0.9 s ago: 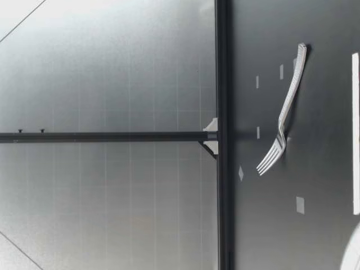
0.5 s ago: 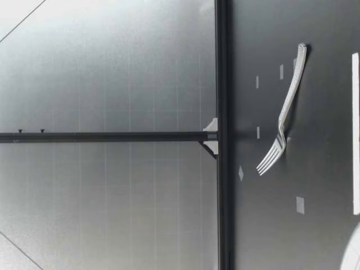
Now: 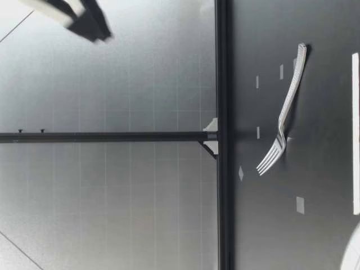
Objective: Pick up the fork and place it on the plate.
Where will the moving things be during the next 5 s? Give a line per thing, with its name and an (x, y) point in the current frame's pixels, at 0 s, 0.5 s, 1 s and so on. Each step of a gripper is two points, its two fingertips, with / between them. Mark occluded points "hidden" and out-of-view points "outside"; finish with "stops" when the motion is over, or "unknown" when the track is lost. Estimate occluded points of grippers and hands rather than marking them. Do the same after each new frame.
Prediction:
silver fork: (284, 113) (284, 113) (284, 113) (284, 113) (284, 113) (284, 113) (285, 117) (241, 133) (64, 184) (6, 218) (4, 240)
right gripper: (96, 41)/(110, 38) (188, 93)/(188, 85) (255, 125)/(246, 114) (272, 124)/(262, 113) (283, 123)/(273, 113) (289, 121)/(280, 113) (290, 121)/(285, 117) (290, 123)/(286, 120) outside outside outside

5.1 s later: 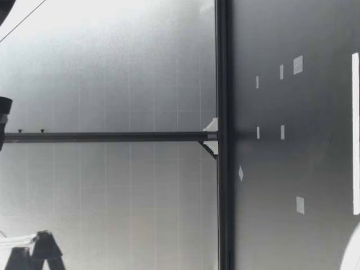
silver fork: (4, 242) (6, 245) (4, 248) (17, 263) hidden hidden hidden hidden hidden hidden hidden
right gripper: outside outside outside outside outside (0, 187)/(15, 182) (0, 166)/(17, 165) (3, 164)/(25, 164) (14, 169)/(38, 168) (25, 173)/(48, 173) (25, 173)/(48, 173)
left gripper: (20, 248)/(44, 232) (8, 251)/(34, 231) (19, 242)/(30, 235) (64, 268)/(71, 263) outside outside outside outside outside outside outside

